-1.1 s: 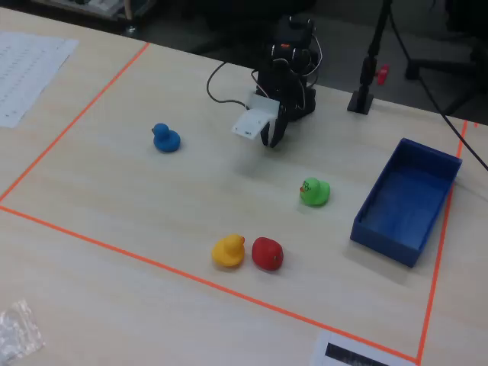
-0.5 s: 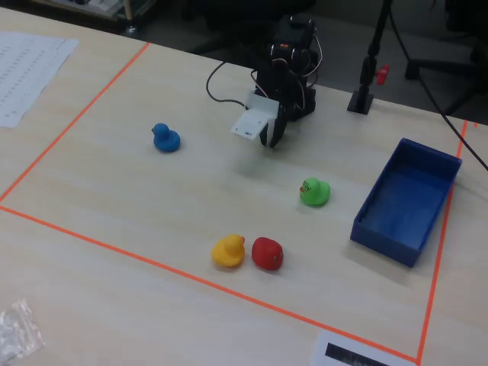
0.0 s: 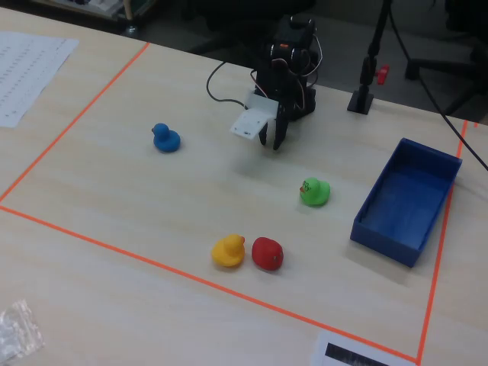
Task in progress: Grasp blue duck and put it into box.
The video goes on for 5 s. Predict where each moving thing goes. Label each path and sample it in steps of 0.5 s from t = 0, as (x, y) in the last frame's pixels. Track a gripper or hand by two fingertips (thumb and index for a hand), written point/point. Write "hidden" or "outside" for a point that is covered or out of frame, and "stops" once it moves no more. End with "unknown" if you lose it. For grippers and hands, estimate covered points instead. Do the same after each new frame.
blue rubber duck: (166, 138) (166, 138) (166, 138) (166, 138) (164, 133) (160, 126) (157, 119) (306, 156) hidden hidden hidden
black robot gripper: (263, 145)/(275, 149) (198, 103)/(206, 114) (133, 62)/(137, 79) (147, 99)/(153, 119) (152, 110)/(158, 128) (154, 115)/(159, 130) (156, 120)/(161, 132) (304, 153)/(319, 165) (403, 168)/(414, 172) (357, 163)/(366, 166) (311, 158)/(318, 159)
human hand on the left: outside outside outside outside outside outside outside (130, 18)/(117, 18) (113, 8)/(106, 19) (107, 25)/(103, 36) (102, 43)/(100, 53)
human hand on the right: outside outside outside outside outside outside (310, 23)/(320, 27) outside (221, 32)/(231, 27) (220, 29)/(230, 27) (218, 26)/(228, 26)

